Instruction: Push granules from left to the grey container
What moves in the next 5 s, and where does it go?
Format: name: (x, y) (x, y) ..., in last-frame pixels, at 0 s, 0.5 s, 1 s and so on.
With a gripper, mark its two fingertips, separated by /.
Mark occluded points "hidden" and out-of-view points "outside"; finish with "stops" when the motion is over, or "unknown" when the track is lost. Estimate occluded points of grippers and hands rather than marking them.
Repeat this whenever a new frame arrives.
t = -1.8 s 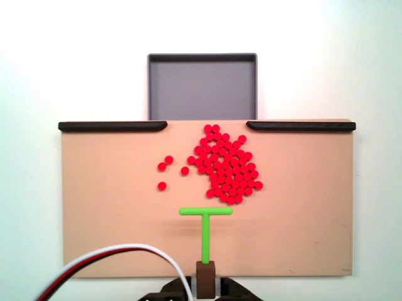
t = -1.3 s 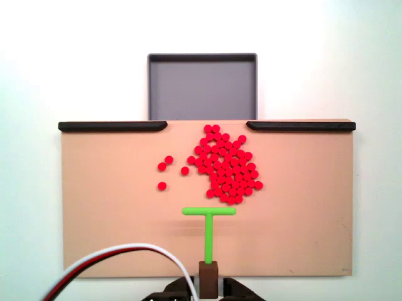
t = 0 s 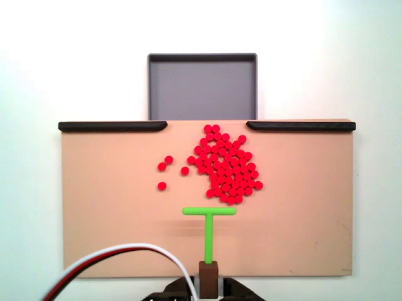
green T-shaped pusher with brown handle: (209, 250) (207, 250) (178, 253) (143, 258) (123, 242) (114, 212) (106, 182) (107, 182) (105, 179) (106, 176) (111, 174)
black gripper: (195, 278)/(223, 278) (192, 277)/(220, 278) (158, 273)/(181, 282) (115, 268)/(134, 286) (92, 245)/(105, 266) (83, 209)/(91, 232) (74, 172)/(76, 197) (77, 171)/(79, 196) (75, 169)/(77, 193) (76, 166)/(79, 190) (83, 164)/(85, 188)

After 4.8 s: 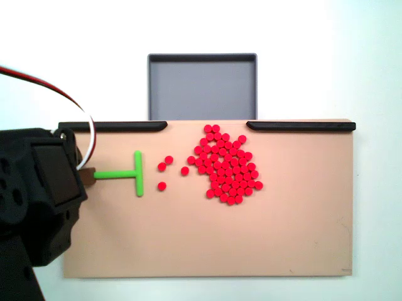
green T-shaped pusher with brown handle: (109, 175) (115, 172) (125, 170) (137, 170) (148, 165) (153, 159) (155, 155) (163, 151) (165, 148) (167, 144) (170, 140)
red granule: (162, 186) (162, 186) (164, 186) (175, 186) (185, 183) stops
red granule: (169, 160) (169, 160) (169, 160) (174, 159) (183, 156) (187, 153) (190, 150) (198, 146) (201, 143) (204, 140) (207, 135)
red granule: (162, 167) (162, 167) (164, 167) (174, 168) (184, 164) (190, 160) (194, 158) (201, 154) (204, 152) stops
red granule: (185, 171) (185, 171) (185, 171) (185, 171) (188, 171) (192, 168) stops
red granule: (208, 129) (208, 129) (208, 129) (208, 129) (208, 129) (208, 129) (208, 128) (209, 125) (206, 92) (202, 66) (197, 63)
red granule: (216, 129) (216, 129) (216, 129) (216, 129) (216, 129) (216, 129) (216, 128) (217, 127) (217, 127) (218, 115) (220, 87)
red granule: (204, 142) (204, 142) (204, 142) (204, 142) (204, 142) (204, 141) (203, 138) (202, 131) (202, 128) (205, 114) (211, 79)
red granule: (199, 150) (199, 150) (199, 150) (199, 150) (199, 150) (199, 149) (199, 145) (201, 139) (202, 136) (204, 133) (206, 128)
red granule: (210, 137) (210, 137) (210, 137) (210, 137) (210, 137) (210, 137) (210, 136) (210, 134) (210, 132) (211, 130) (214, 129)
black gripper: (80, 165)/(82, 189) (87, 162)/(90, 186) (97, 160)/(99, 183) (110, 160)/(113, 183) (121, 158)/(125, 181) (126, 155)/(132, 177) (128, 154)/(136, 175) (136, 150)/(145, 171) (139, 149)/(149, 169) (141, 147)/(152, 166) (145, 145)/(158, 162)

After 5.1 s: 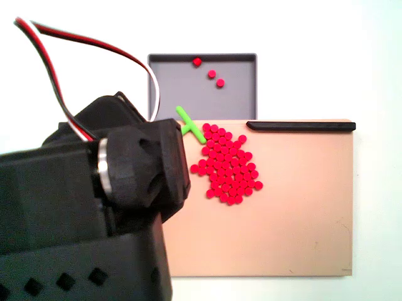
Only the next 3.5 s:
green T-shaped pusher with brown handle: (171, 140) (180, 133) (179, 129) (189, 127) (192, 171) (195, 214) (199, 251) (210, 251)
red granule: (208, 135) (216, 124) (221, 110) stops
red granule: (207, 127) (199, 70) stops
red granule: (214, 129) (213, 110) (200, 100) (175, 82) stops
black gripper: (146, 144)/(158, 162) (155, 140)/(170, 156) (155, 139)/(172, 153) (166, 143)/(185, 154) (172, 191)/(195, 199) (177, 239)/(204, 243) (184, 280)/(214, 282) (195, 280)/(224, 280)

